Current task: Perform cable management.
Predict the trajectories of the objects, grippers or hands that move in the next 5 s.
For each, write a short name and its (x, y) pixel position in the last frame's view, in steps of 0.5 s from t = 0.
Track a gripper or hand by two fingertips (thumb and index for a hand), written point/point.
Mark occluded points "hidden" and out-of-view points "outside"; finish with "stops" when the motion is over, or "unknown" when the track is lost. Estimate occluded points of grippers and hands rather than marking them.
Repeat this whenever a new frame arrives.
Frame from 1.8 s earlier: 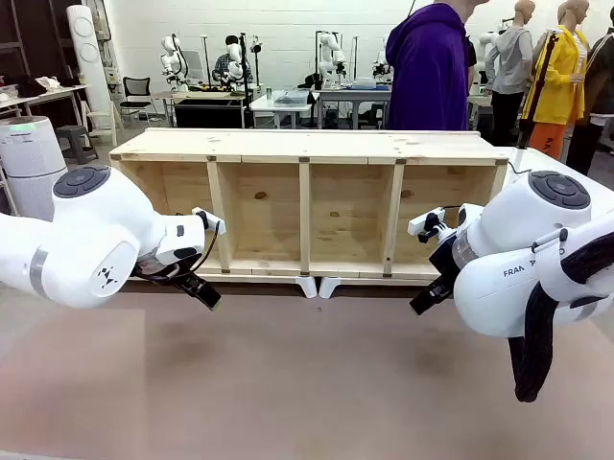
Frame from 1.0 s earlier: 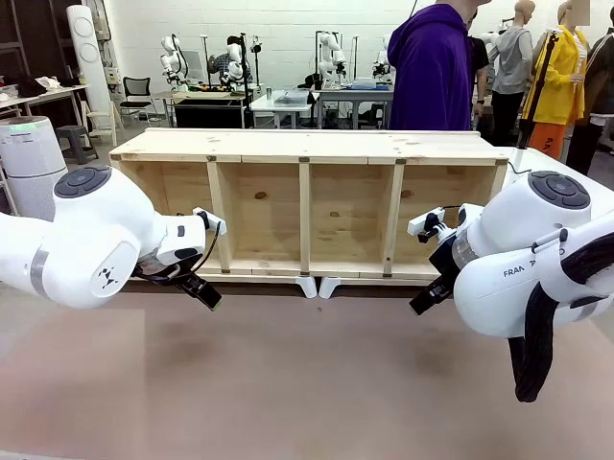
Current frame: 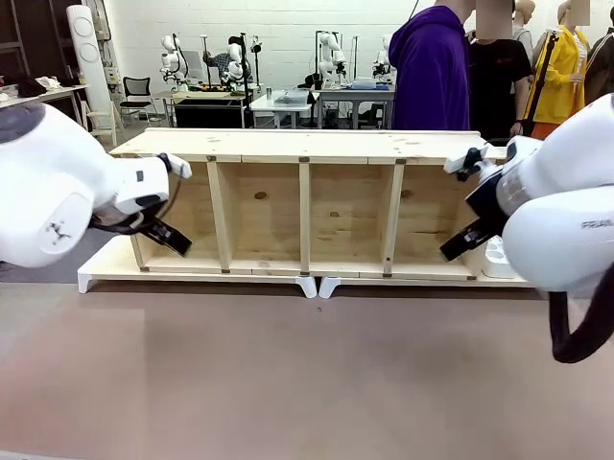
black power cord with plug: hidden hidden (540, 199) (539, 199) (533, 201) (527, 210) (518, 217) (518, 222) hidden hidden hidden
hand on the left: outside outside (536, 198)/(534, 205) (531, 189)/(530, 196) (516, 168)/(515, 175) outside (399, 61)/(406, 59) (352, 23)/(362, 19) outside outside outside
robot's left gripper: (188, 254)/(155, 234) (151, 214)/(112, 195) (112, 180)/(64, 160) (74, 172)/(17, 154) (80, 174)/(24, 155) stops
robot's right gripper: (479, 237)/(444, 257) (542, 196)/(498, 217) outside/(566, 167) outside/(581, 164) stops

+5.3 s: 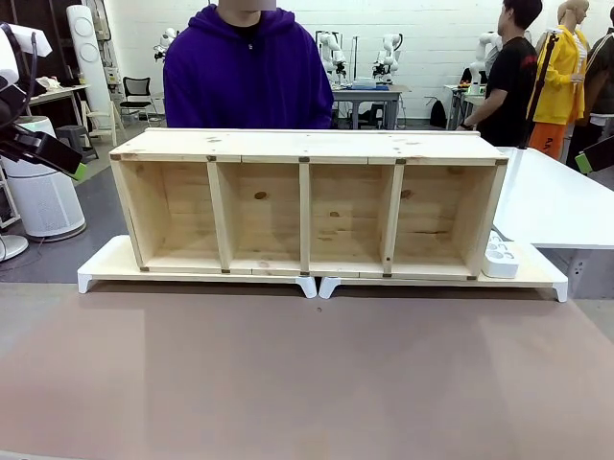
black power cord with plug: hidden hidden (247, 293) (242, 306) (235, 318) (235, 328) (234, 333) (231, 334) stops
robot's right gripper: outside/(581, 163) outside/(581, 163) outside/(581, 163) outside/(581, 163) outside/(581, 163) outside/(581, 163) outside/(581, 163) outside/(581, 163) (612, 146)/(552, 171) (453, 158)/(411, 193) (380, 191)/(342, 222)

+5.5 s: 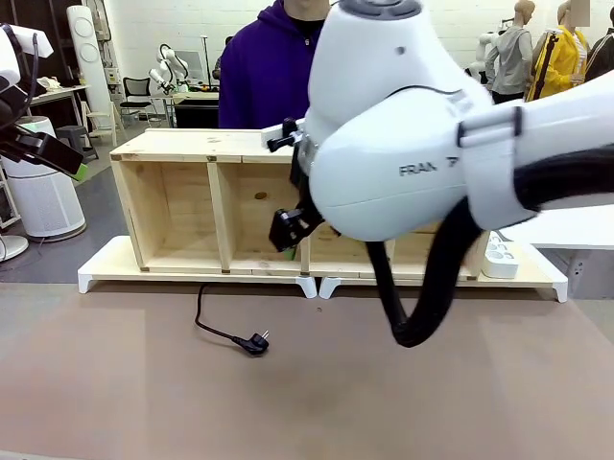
robot's right gripper: (333, 233)/(288, 254) (300, 255)/(253, 272) (301, 247)/(255, 264) (302, 250)/(256, 267) (269, 290)/(232, 309) (258, 316)/(228, 338) (258, 318)/(232, 344) (255, 329)/(231, 354) (250, 335)/(237, 348) (246, 340)/(243, 344) (247, 339)/(243, 343)

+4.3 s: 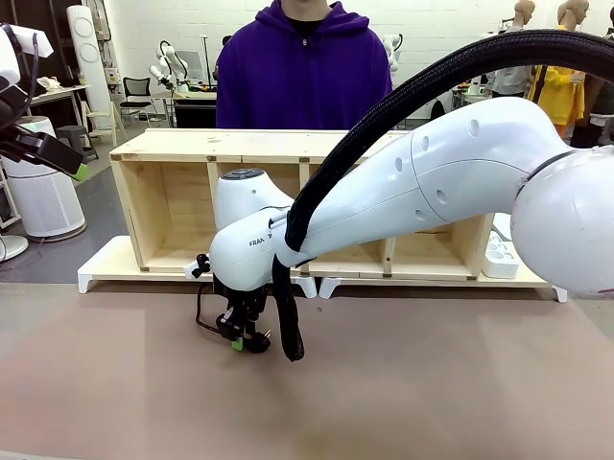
black power cord with plug: (231, 333) (232, 332) (233, 330) (233, 330) (240, 352) (292, 348) (322, 357) (320, 360) (355, 371) (394, 338) (426, 306)
robot's right gripper: (248, 338)/(240, 346) (247, 339)/(243, 343) (247, 339)/(243, 343) (247, 340)/(243, 344) (254, 372)/(250, 378) (313, 368)/(308, 374) (354, 383)/(348, 389) (347, 385)/(342, 391) (374, 399)/(368, 406) (426, 371)/(419, 375) (493, 329)/(485, 330)

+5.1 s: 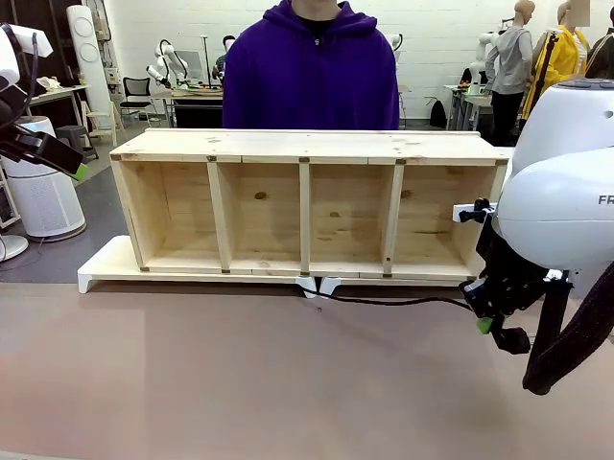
black power cord with plug: (432, 301) (449, 285) (449, 277) (449, 270) (449, 263) (445, 247) (440, 231) (435, 232) stops
robot's right gripper: (494, 329)/(485, 330) (544, 303)/(535, 305) (558, 256)/(549, 258) (550, 262)/(541, 263) (549, 263)/(541, 265) (555, 229)/(546, 231) (553, 202)/(545, 204) (531, 200)/(523, 201) stops

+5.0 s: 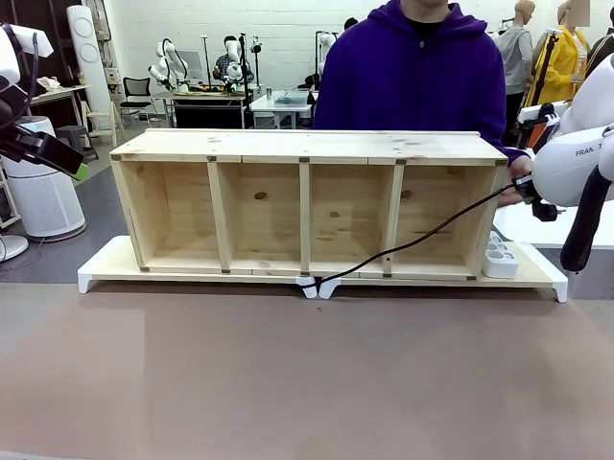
black power cord with plug: (434, 231) (434, 231) (434, 232) (435, 233) (436, 234) (437, 235) (438, 254) (439, 258) (445, 266) (450, 288) (451, 288)
hand on the right: (528, 180)/(508, 202) (520, 184)/(509, 198) (520, 186)/(511, 197) (522, 188)/(513, 199) (525, 192)/(519, 202) (528, 196)/(524, 204) (529, 211)/(528, 223) (532, 218)/(533, 232) (541, 227)/(543, 241) (545, 228)/(550, 242) (545, 208)/(549, 222)
robot's right gripper: (534, 200)/(527, 201) (534, 200)/(527, 201) (535, 200)/(527, 201) (544, 200)/(521, 204) (557, 195)/(515, 203) stops

